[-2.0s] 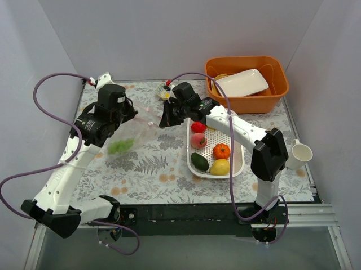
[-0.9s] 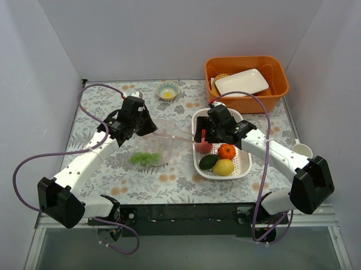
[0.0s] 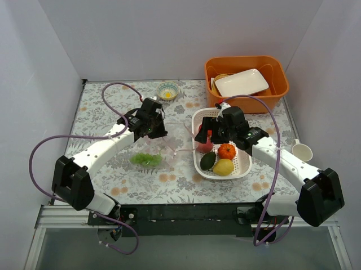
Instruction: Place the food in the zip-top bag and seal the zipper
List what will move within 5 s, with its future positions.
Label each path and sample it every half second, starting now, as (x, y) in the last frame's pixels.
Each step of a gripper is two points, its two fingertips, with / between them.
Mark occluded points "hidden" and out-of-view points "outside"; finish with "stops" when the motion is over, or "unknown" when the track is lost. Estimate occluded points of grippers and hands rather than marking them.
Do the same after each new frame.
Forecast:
clear zip-top bag: (160, 145) (158, 145) (152, 147) stops
green grapes: (146, 160) (144, 160) (136, 164) stops
pink peach: (205, 145) (204, 145) (208, 143) (206, 143) (204, 144) (205, 144) (205, 145) (201, 142) (189, 133) (174, 142) (147, 148)
robot's left gripper: (165, 134)/(166, 134) (160, 135)/(161, 135) (152, 139)/(152, 139) (154, 137)/(155, 137) (158, 137)/(159, 137) (159, 137)/(160, 137) (159, 138)/(160, 137) (160, 138)/(161, 137) (161, 137)/(162, 137) (160, 134)/(161, 133) (158, 131)/(159, 131)
robot's right gripper: (196, 138)/(210, 138) (206, 146)/(222, 148) (202, 148)/(216, 151) (200, 141)/(216, 143) (203, 137)/(220, 138) (199, 140)/(212, 141) (198, 143)/(211, 144) (200, 139)/(212, 140) (189, 129)/(201, 129) (171, 136)/(185, 133) (178, 131)/(193, 128)

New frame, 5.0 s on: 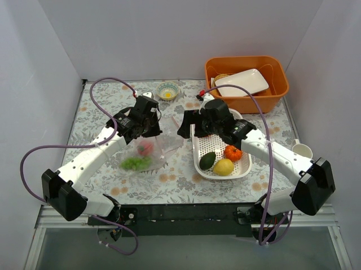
small orange pumpkin: (233, 152) (233, 152) (233, 153) (228, 151) (221, 147) (220, 146) (219, 146) (218, 146) (219, 146) (213, 141) (195, 128)
robot's right gripper: (178, 132)/(194, 129) (214, 139)/(233, 142) (224, 151)/(243, 156) (222, 150)/(240, 154) (212, 145)/(229, 146) (211, 143)/(228, 143) (211, 142)/(227, 143) (211, 142)/(227, 143) (212, 144)/(227, 144) (213, 138)/(228, 139) (189, 126)/(203, 126)

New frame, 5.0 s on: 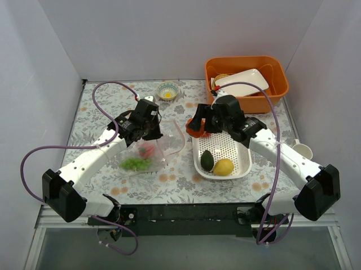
clear zip-top bag: (151, 146) (151, 146) (151, 147) (150, 147) (140, 132) (133, 121) (146, 131) (153, 133) (154, 135) stops
green grapes: (136, 164) (136, 164) (136, 164) (136, 164) (130, 151) (125, 139) (130, 139) (134, 139) (136, 141) stops
pink peach: (147, 150) (146, 150) (144, 150) (143, 149) (129, 137) (118, 127) hidden hidden hidden hidden hidden
small orange pumpkin: (195, 128) (173, 137) (158, 152) (156, 153) (141, 135) (131, 121) (144, 129) (148, 131) (149, 132) (151, 134) (151, 134)
robot's left gripper: (160, 135)/(161, 135) (160, 135)/(161, 135) (159, 134)/(160, 134) (158, 134)/(159, 134) (142, 130)/(144, 130) (123, 101)/(124, 101) (143, 135)/(144, 135) (155, 128)/(156, 128) (160, 131)/(161, 130) (163, 134)/(164, 134) (162, 134)/(163, 134)
robot's right gripper: (189, 126)/(203, 126) (167, 133)/(181, 131) (169, 130)/(186, 127) (177, 135)/(189, 133) (171, 130)/(173, 130) (153, 115)/(153, 115) (172, 138)/(174, 138) (182, 129)/(194, 129) (214, 153)/(231, 155) (220, 165)/(237, 171) (219, 163)/(235, 169)

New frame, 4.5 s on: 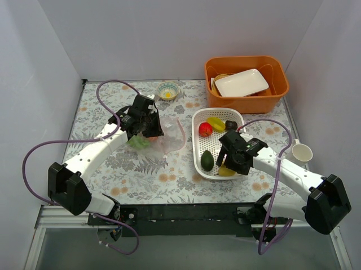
yellow pear: (227, 168) (225, 164) (223, 158) (220, 147) (201, 128) (181, 133) (173, 135) (168, 139) (159, 140) (159, 139) (155, 138)
robot's left gripper: (163, 134)/(163, 134) (162, 134)/(163, 134) (162, 134)/(163, 134) (162, 134)/(163, 134) (163, 135)/(164, 135) (164, 134)/(165, 134) (165, 133)/(166, 133) (165, 133)/(166, 132) (164, 132)/(165, 132) (163, 131)/(164, 131) (157, 128)/(158, 127)
robot's right gripper: (220, 165)/(237, 171) (218, 163)/(235, 168) (217, 157)/(231, 160) (216, 146)/(231, 148) (198, 125)/(212, 127) (176, 132)/(190, 132) (168, 135)/(181, 134) (170, 135)/(187, 132) (180, 136)/(197, 135) (180, 142)/(186, 141) (175, 137)/(175, 137)

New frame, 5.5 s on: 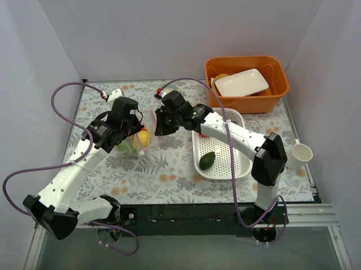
clear zip-top bag: (136, 135) (134, 145) (143, 148) (146, 149) stops
green grapes: (127, 146) (124, 163) (126, 165) stops
pink peach: hidden (118, 150) (121, 151) (126, 150) stops
small orange pumpkin: (139, 130) (129, 145) (135, 149) (139, 148) stops
yellow pear: (142, 140) (139, 148) (147, 153) (151, 154) stops
robot's left gripper: (137, 124)/(138, 124) (135, 127)/(136, 126) (153, 130)/(154, 129) (161, 136)/(162, 135) (164, 139)/(165, 139) stops
robot's right gripper: (156, 134)/(156, 134) (154, 139)/(154, 139) (178, 143)/(181, 143) (197, 141)/(214, 142) (203, 160)/(220, 162) (204, 161)/(215, 162) (203, 159)/(217, 159) (201, 153)/(219, 153) (207, 139)/(226, 138) (204, 156)/(220, 153) (203, 161)/(216, 158)

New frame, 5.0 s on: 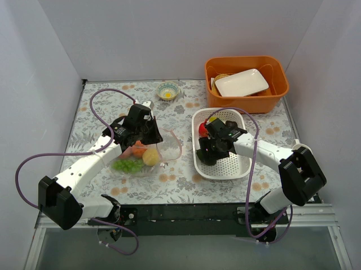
dark green avocado: (206, 157) (204, 151) (202, 143) (194, 136) (180, 139) (168, 144) (163, 147) (162, 145) (164, 148) stops
robot's left gripper: (161, 139)/(162, 139) (161, 140)/(162, 140) (161, 140)/(162, 140) (162, 140)/(163, 139) (162, 138)/(163, 138) (160, 136)/(161, 135) (157, 133)/(158, 133) (154, 129)/(155, 129) (158, 133)/(159, 133) stops
robot's right gripper: (203, 161)/(216, 158) (201, 157)/(215, 153) (203, 158)/(213, 154) (190, 138)/(200, 135) (169, 150)/(178, 147) (161, 149)/(176, 144) (178, 129)/(195, 126) (205, 132)/(222, 132) (199, 130)/(214, 129) (198, 128)/(211, 128) (199, 131)/(209, 131)

